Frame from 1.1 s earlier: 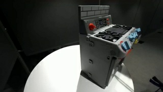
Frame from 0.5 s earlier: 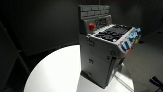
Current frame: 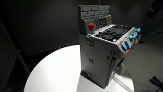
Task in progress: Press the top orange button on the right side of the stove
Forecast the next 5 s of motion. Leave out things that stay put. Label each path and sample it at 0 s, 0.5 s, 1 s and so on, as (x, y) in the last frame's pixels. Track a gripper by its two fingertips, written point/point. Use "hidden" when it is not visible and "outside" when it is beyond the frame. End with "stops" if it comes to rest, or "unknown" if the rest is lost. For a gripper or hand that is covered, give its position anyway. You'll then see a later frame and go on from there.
black robot gripper: (147, 16)/(151, 17) (130, 18)/(136, 18) (120, 19)/(127, 19) (115, 20)/(123, 19) (111, 20)/(118, 19) (109, 20)/(116, 19) (110, 20)/(117, 19) (115, 19)/(123, 18) (130, 20)/(138, 19) (145, 20)/(152, 19) (158, 20)/(162, 19)

